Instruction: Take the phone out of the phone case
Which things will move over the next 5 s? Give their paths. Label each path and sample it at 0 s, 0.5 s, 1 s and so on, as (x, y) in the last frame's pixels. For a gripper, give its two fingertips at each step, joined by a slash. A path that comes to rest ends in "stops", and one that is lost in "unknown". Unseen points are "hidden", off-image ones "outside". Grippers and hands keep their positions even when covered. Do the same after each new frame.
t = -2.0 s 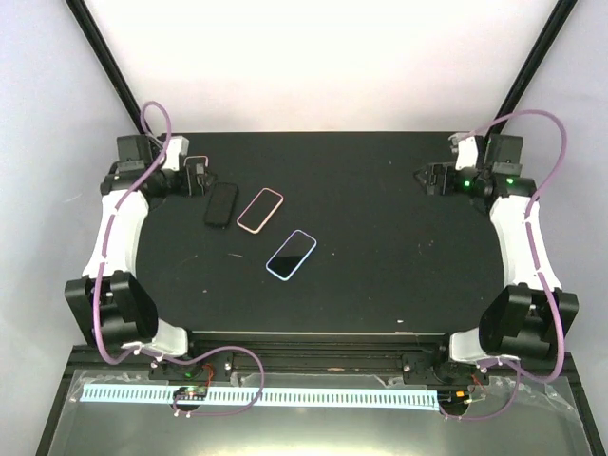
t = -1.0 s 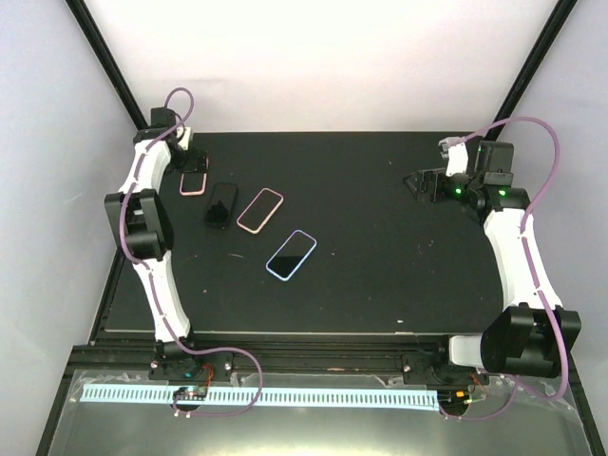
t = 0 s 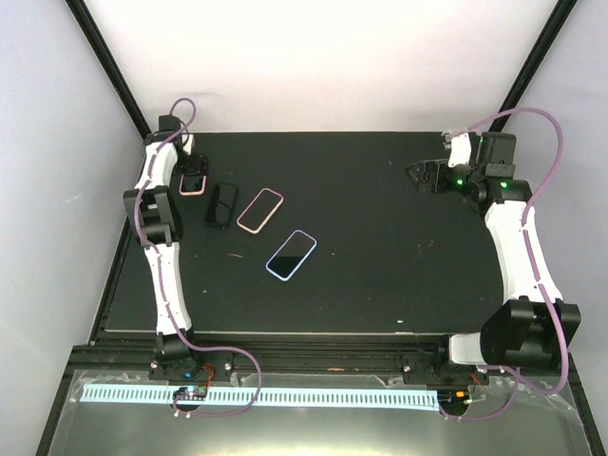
pink phone case: (195, 176) (194, 176) (194, 177) (184, 207) (182, 224) (179, 223) (174, 214) (179, 202) (211, 193) (241, 183) (260, 176)
black-screened smartphone: (195, 176) (194, 176) (194, 177) (184, 207) (182, 224) (179, 223) (174, 214) (179, 202) (211, 193) (241, 183) (260, 176)
robot's left gripper: (176, 175)/(205, 173) (180, 178)/(208, 176) (180, 181)/(204, 179) (172, 211)/(197, 211) (164, 232)/(195, 232) (166, 231)/(191, 231) (161, 222)/(187, 223) (161, 216)/(188, 216) (205, 200)/(232, 204) (224, 194)/(250, 197) (253, 180)/(280, 186)
robot's right gripper: (407, 170)/(437, 166) (408, 162)/(438, 159) (408, 163)/(439, 158) (409, 164)/(440, 158) (409, 161)/(440, 154) (406, 160)/(435, 156) (399, 174)/(425, 172) (393, 174)/(418, 175) (373, 167)/(394, 164) (339, 165)/(357, 163) (315, 156)/(333, 155)

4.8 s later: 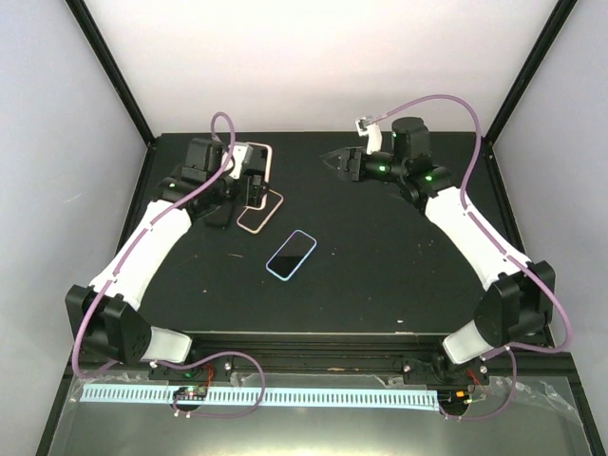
pink phone case: (254, 176) (272, 177) (290, 179) (298, 194) (299, 207) (305, 210) (307, 211) (309, 207) (309, 206) (310, 217) (315, 214)
black-screened smartphone: (254, 176) (272, 177) (290, 179) (298, 194) (299, 207) (305, 210) (307, 211) (309, 207) (309, 206) (310, 217) (315, 214)
robot's left gripper: (241, 183)/(268, 188) (269, 183)/(295, 191) (277, 185)/(303, 194) (279, 182)/(306, 196) (275, 183)/(291, 204) (292, 213)/(298, 227) (300, 213)/(301, 216) (302, 210)/(302, 212) (302, 208)/(302, 210) (301, 222)/(302, 224) (297, 219)/(299, 233)
robot's right gripper: (321, 159)/(339, 158) (298, 160)/(315, 159) (295, 157)/(299, 157) (299, 168)/(301, 168) (301, 180)/(302, 179) (310, 184)/(310, 182) (310, 184)/(310, 183) (314, 192)/(315, 184) (312, 192)/(313, 187) (317, 206)/(318, 204) (322, 205)/(322, 204)

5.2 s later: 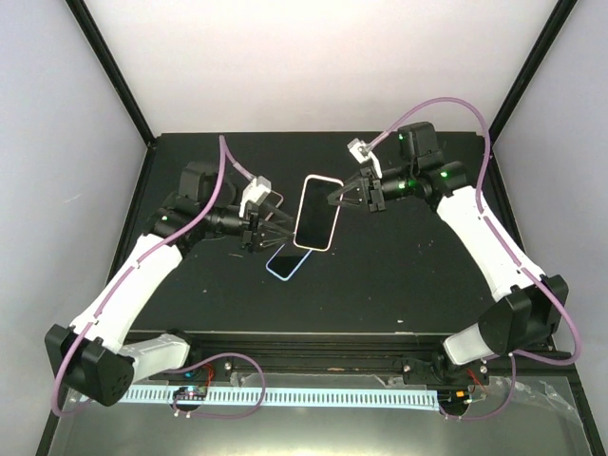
robot's left gripper: (291, 220)/(293, 237) (289, 226)/(290, 243) (292, 227)/(293, 244) (295, 228)/(296, 240) (294, 225)/(295, 235) (286, 219)/(287, 227) (283, 218)/(284, 228) (288, 227)/(284, 248) (293, 226)/(293, 242) stops

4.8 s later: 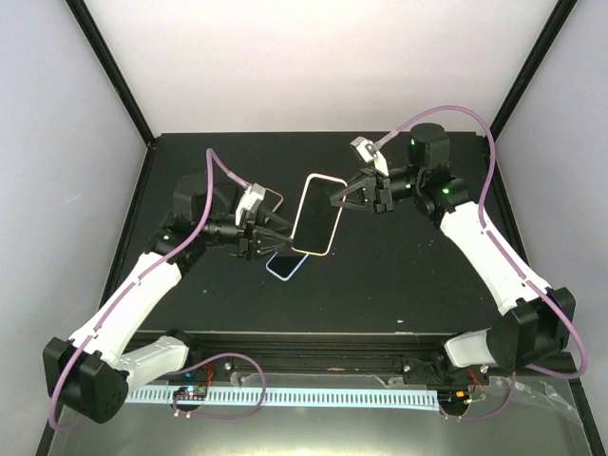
robot's right gripper: (331, 201)/(330, 200) (332, 201)/(331, 200) (333, 201)/(332, 199) (337, 208)/(336, 206) (340, 212)/(339, 211) (339, 205)/(338, 204) (336, 202)/(335, 201) (336, 201)/(335, 200) (335, 200)/(335, 199) (329, 201)/(329, 199) (326, 211)/(325, 209)

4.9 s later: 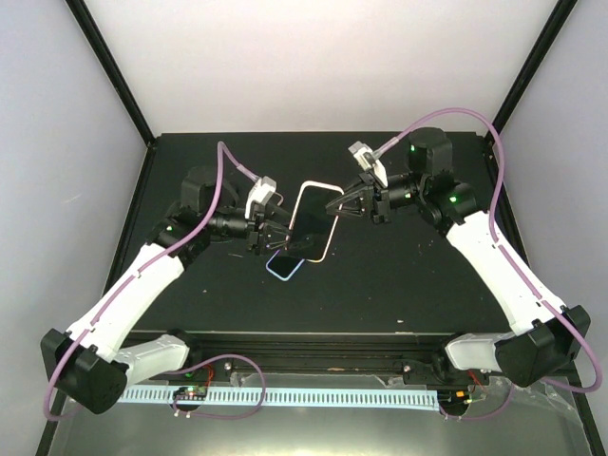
pink phone case: (314, 221) (313, 228) (310, 228) (300, 212) (294, 189) (284, 189) (282, 194) (285, 196) (291, 199) (294, 201) (296, 200)
black-screened smartphone: (314, 223) (313, 229) (310, 229) (300, 212) (294, 188) (284, 187) (282, 192) (285, 194) (291, 197) (294, 199) (296, 198)
robot's left gripper: (299, 220)/(301, 236) (304, 232)/(305, 241) (300, 241)/(300, 244) (291, 219)/(291, 221) (288, 200)/(289, 200) (279, 199)/(280, 197) (279, 205)/(280, 202) (283, 206)/(283, 202) (288, 209)/(289, 206) (291, 210)/(292, 207) (294, 210)/(295, 207)
robot's right gripper: (326, 210)/(326, 209) (324, 219)/(324, 217) (320, 218)/(319, 217) (323, 204)/(321, 192) (341, 186)/(356, 163) (352, 191)/(372, 167) (318, 203)/(333, 177) (293, 212)/(302, 189) (288, 213)/(296, 192) (290, 214)/(297, 196) (296, 211)/(301, 195)

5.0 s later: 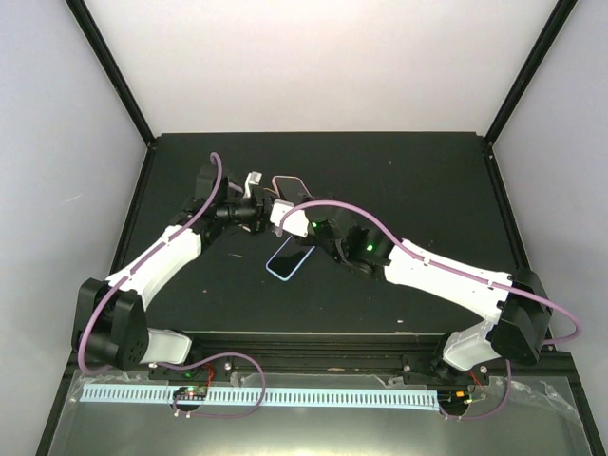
pink phone case: (296, 199) (299, 196) (301, 196) (290, 198) (283, 193) (283, 190) (283, 191) (284, 190) (287, 190) (296, 192) (304, 193)
black-screened smartphone: (296, 198) (300, 194) (304, 193) (327, 187) (367, 191) hidden hidden hidden hidden hidden hidden
robot's left gripper: (294, 210)/(295, 207) (298, 206)/(299, 203) (299, 204)/(300, 202) (282, 212)/(284, 210) (279, 205)/(281, 203) (279, 202)/(281, 201) (278, 204)/(281, 203) (279, 204)/(281, 203) (279, 205)/(282, 203) (288, 211)/(291, 210) (298, 205)/(300, 204)
robot's right gripper: (296, 211)/(301, 195) (300, 201)/(301, 199) (303, 199)/(304, 197) (320, 189)/(321, 187) (367, 192)/(368, 190) (402, 204)/(403, 202) (406, 208)/(406, 206) (409, 208)/(409, 206) (410, 209)/(410, 207) (386, 207)/(387, 206) (378, 203)/(379, 201)

